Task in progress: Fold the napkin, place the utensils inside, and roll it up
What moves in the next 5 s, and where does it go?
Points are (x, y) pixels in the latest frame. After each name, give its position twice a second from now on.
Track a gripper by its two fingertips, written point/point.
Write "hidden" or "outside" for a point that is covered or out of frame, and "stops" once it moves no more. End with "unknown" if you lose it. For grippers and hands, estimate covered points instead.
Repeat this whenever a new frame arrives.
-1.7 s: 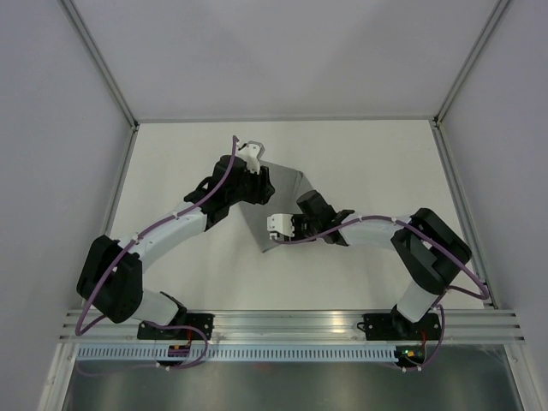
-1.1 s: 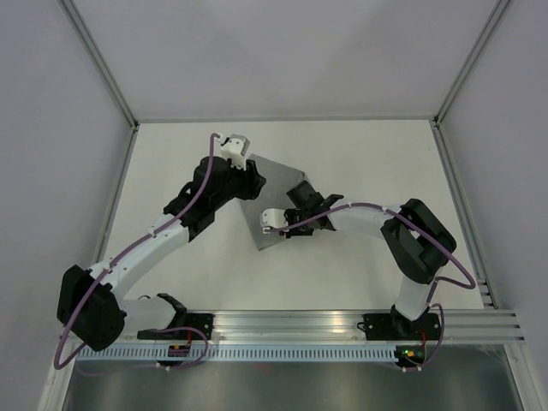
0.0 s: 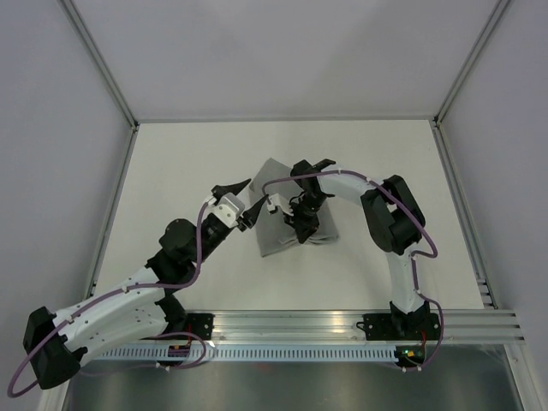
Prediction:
grey cloth napkin: (289, 210) (292, 212) (294, 215) (295, 216) (295, 216) (295, 216) (295, 216) (295, 216) (301, 217) (306, 218) (306, 218)
robot's left gripper: (253, 179)/(268, 192) (283, 198)/(294, 216) (298, 227)/(303, 246) (307, 234)/(309, 253) (306, 235)/(307, 254) (308, 236)/(309, 254) (306, 236)/(307, 255) (304, 231)/(306, 251) (298, 229)/(301, 249) (295, 231)/(299, 252) (305, 233)/(309, 254)
robot's right gripper: (300, 242)/(300, 240) (302, 243)/(301, 242) (304, 248)/(304, 247) (305, 249)/(305, 249) (305, 249)/(305, 249) (306, 249)/(306, 249) (306, 249)/(306, 249) (306, 248)/(306, 248) (310, 250)/(310, 250) (315, 252)/(315, 252) (316, 252)/(316, 252)

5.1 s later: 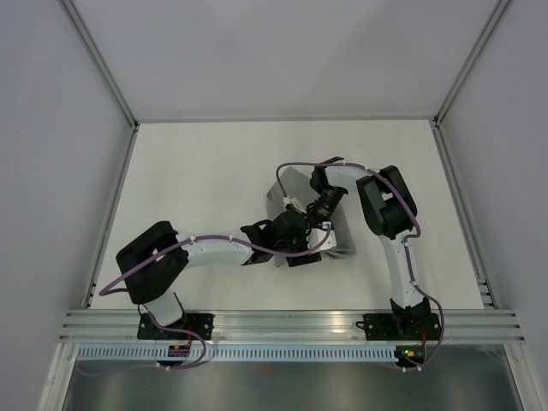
robot's left gripper: (306, 235)/(309, 256) (308, 238)/(312, 258) (311, 246)/(313, 256) stops
robot's right gripper: (316, 252)/(316, 252) (316, 252)/(316, 252) (316, 252)/(316, 252) (319, 250)/(319, 249) (324, 224)/(325, 217) (355, 223)/(358, 214) (343, 243)/(345, 223) (332, 247)/(334, 225) (330, 259)/(330, 236) (325, 259)/(323, 236) (325, 255)/(324, 238)

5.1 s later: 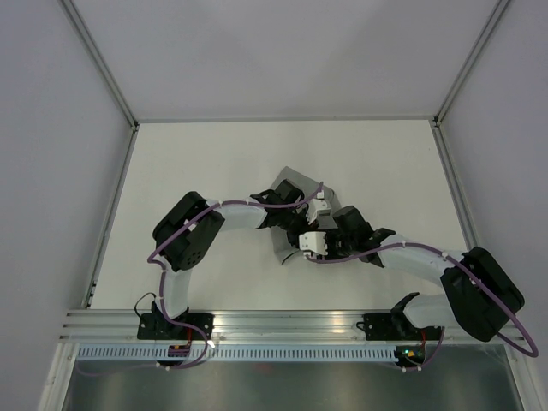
robot's left gripper: (314, 249)/(314, 251) (313, 248)/(314, 250) (302, 234)/(306, 241) (274, 196)/(282, 201) (258, 177)/(268, 184) (301, 212)/(309, 225) (311, 233)/(316, 249) (312, 234)/(316, 249) (313, 242)/(314, 245) (310, 237)/(311, 240) (302, 227)/(307, 241)
robot's right gripper: (325, 253)/(324, 240) (326, 248)/(326, 247) (326, 249)/(326, 248) (323, 250)/(323, 250) (322, 240)/(322, 240) (322, 241)/(322, 241) (322, 244)/(322, 244) (322, 245)/(322, 245) (322, 245)/(322, 245) (320, 239)/(320, 239) (319, 239)/(319, 239)

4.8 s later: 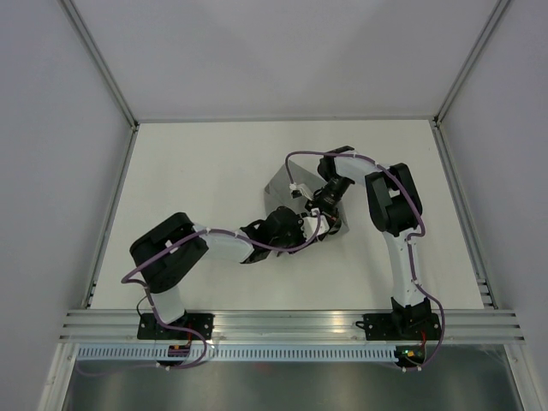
robot's left gripper: (304, 229)/(309, 240) (307, 229)/(313, 244) (312, 231)/(316, 246) (313, 232)/(315, 243) (316, 239)/(316, 240) (317, 239)/(317, 240) (316, 242)/(316, 243) stops
robot's right gripper: (319, 239)/(319, 239) (319, 239)/(319, 239) (319, 240)/(319, 240) (319, 239)/(319, 239) (320, 240)/(320, 240) (321, 239)/(322, 239) (321, 223)/(325, 218) (342, 197)/(349, 191) (346, 224)/(353, 212) (323, 249)/(326, 232) (317, 248)/(319, 231)

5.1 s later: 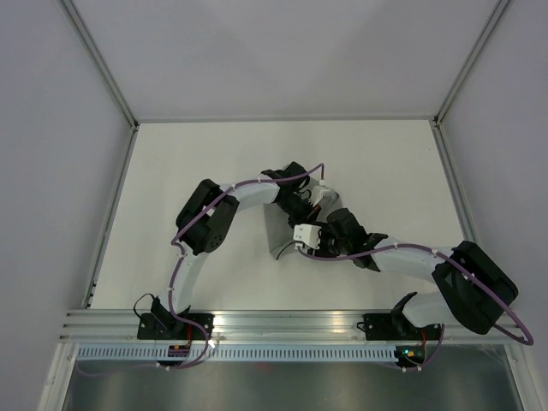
grey cloth napkin: (302, 212) (304, 210) (308, 204) (310, 204) (311, 209) (313, 212) (314, 212) (316, 213) (318, 217) (316, 218) (311, 220)
robot's left gripper: (313, 243)/(313, 243) (314, 239)/(315, 240) (303, 205)/(305, 206) (306, 211)/(311, 218) (324, 230)/(327, 242) (325, 236)/(327, 248) (329, 242)/(329, 242) (330, 242)/(330, 242) (326, 249)/(326, 249) (329, 247)/(329, 247) (324, 244)/(324, 244)
robot's right gripper: (317, 247)/(319, 232) (320, 239)/(320, 239) (328, 232)/(328, 232) (329, 233)/(329, 233) (331, 237)/(331, 237) (333, 240)/(333, 240) (334, 239)/(334, 239) (334, 238)/(334, 237) (345, 207)/(348, 200) (343, 236)/(346, 224) (333, 255)/(334, 240)

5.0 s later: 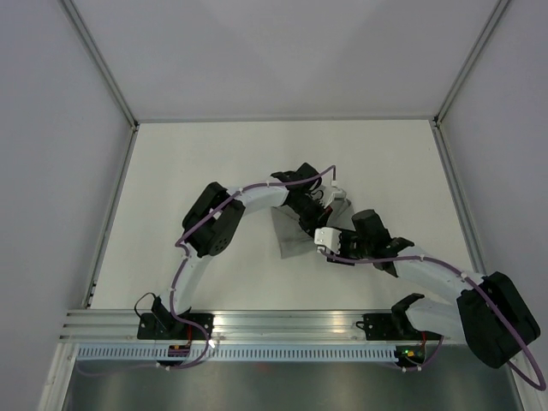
grey cloth napkin: (311, 220) (310, 223) (308, 224) (308, 225) (308, 225) (311, 223) (319, 221) (327, 221) stops
robot's left gripper: (324, 244)/(324, 244) (323, 247)/(323, 247) (321, 250)/(321, 250) (321, 250)/(321, 250) (321, 251)/(321, 251) (320, 249)/(320, 249) (317, 233)/(320, 235) (270, 200)/(277, 202) (284, 214)/(294, 224) (307, 238)/(311, 253) (320, 239)/(322, 255)
robot's right gripper: (333, 255)/(334, 240) (328, 248)/(330, 232) (326, 252)/(327, 237) (325, 258)/(326, 244) (322, 255)/(322, 243) (321, 247)/(321, 246) (326, 248)/(326, 247) (330, 247)/(330, 246) stops

